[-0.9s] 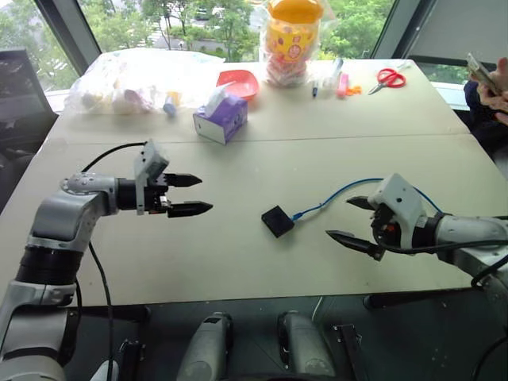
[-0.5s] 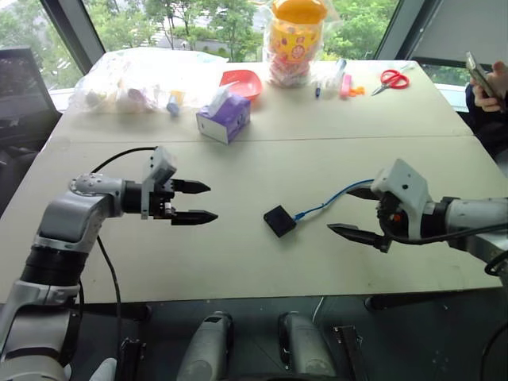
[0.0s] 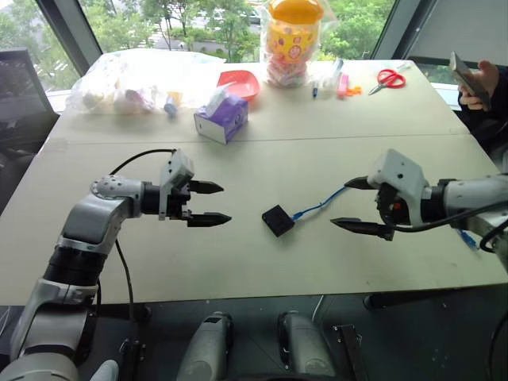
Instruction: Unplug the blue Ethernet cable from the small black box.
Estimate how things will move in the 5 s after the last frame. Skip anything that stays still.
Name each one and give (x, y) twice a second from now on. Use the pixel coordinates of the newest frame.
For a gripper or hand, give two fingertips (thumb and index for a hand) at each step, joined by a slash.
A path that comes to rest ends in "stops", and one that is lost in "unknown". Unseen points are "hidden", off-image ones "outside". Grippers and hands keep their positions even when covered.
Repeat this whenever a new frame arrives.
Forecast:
small black box: (278, 221) (278, 221) (279, 201) (280, 181) (273, 169) (259, 170) (247, 171) (238, 170) (235, 173) (238, 175) (240, 181)
blue Ethernet cable: (389, 189) (389, 189) (389, 187) (389, 185) (383, 184) (373, 187) (364, 188) (356, 189) stops
left gripper: (224, 189)/(232, 218) (223, 190)/(232, 219) (226, 182)/(237, 209) (229, 175)/(242, 200) (237, 172)/(248, 193) (244, 166)/(253, 180) (246, 163)/(252, 172) (238, 162)/(244, 171) (235, 165)/(240, 175) (238, 166)/(243, 177) (240, 172)/(244, 183)
right gripper: (344, 185)/(330, 221) (316, 187)/(314, 219) (310, 180)/(310, 201) (305, 172)/(306, 182) (296, 166)/(297, 172) (284, 168)/(285, 174) (276, 163)/(273, 186) (271, 173)/(262, 199) (267, 162)/(256, 179) (262, 173)/(254, 189) (260, 182)/(254, 194)
human hand: (482, 63)/(460, 86) (480, 61)/(459, 85) (478, 61)/(456, 85) (475, 61)/(453, 84) (475, 63)/(453, 86) (474, 64)/(454, 87) (473, 65)/(453, 88) (474, 65)/(454, 89) (477, 66)/(456, 89) (474, 65)/(454, 88) (471, 68)/(453, 88)

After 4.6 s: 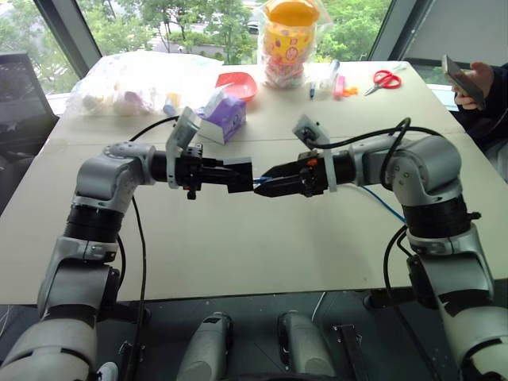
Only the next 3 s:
small black box: (239, 175) (240, 182) (240, 188) (239, 197) (228, 198) (245, 190) (258, 186)
blue Ethernet cable: (356, 188) (356, 189) (356, 190) (355, 194) (387, 176) stops
left gripper: (239, 167)/(244, 178) (240, 174)/(244, 184) (240, 181)/(244, 190) (240, 190)/(242, 199) (230, 190)/(233, 202) (247, 183)/(251, 195) (261, 179)/(267, 192)
right gripper: (261, 175)/(253, 190) (260, 183)/(254, 195) (259, 191)/(254, 199) (257, 199)/(253, 208) (301, 167)/(298, 171) (318, 159)/(305, 169) (337, 166)/(310, 182)
human hand: (474, 64)/(453, 88) (471, 69)/(453, 89) (468, 75)/(453, 89) (468, 76)/(454, 91) (464, 75)/(452, 90) (464, 73)/(451, 91) (462, 70)/(449, 92)

